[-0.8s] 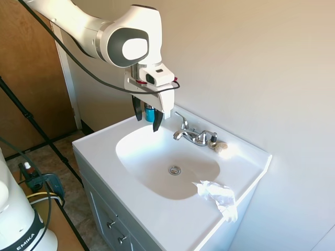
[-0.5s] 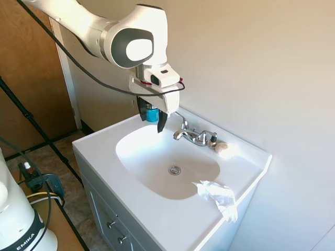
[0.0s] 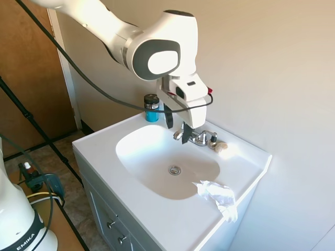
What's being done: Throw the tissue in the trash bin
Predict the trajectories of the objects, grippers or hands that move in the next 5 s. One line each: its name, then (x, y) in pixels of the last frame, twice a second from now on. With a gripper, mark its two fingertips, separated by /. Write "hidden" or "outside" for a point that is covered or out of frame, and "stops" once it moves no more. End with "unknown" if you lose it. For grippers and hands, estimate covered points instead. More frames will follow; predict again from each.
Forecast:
crumpled white tissue: (218, 198) (218, 198) (218, 198) (218, 198) (217, 196) (215, 194) (212, 180) (197, 152) (164, 129) (131, 106) (112, 99)
gripper: (186, 142)/(172, 128) (214, 172)/(203, 153) (227, 193)/(218, 173) (227, 204)/(219, 183) (225, 207)/(217, 185) (222, 201)/(216, 185) (220, 188)/(217, 182) (205, 143)/(205, 143) (154, 95)/(154, 95) (126, 91)/(126, 91) (106, 98)/(106, 98)

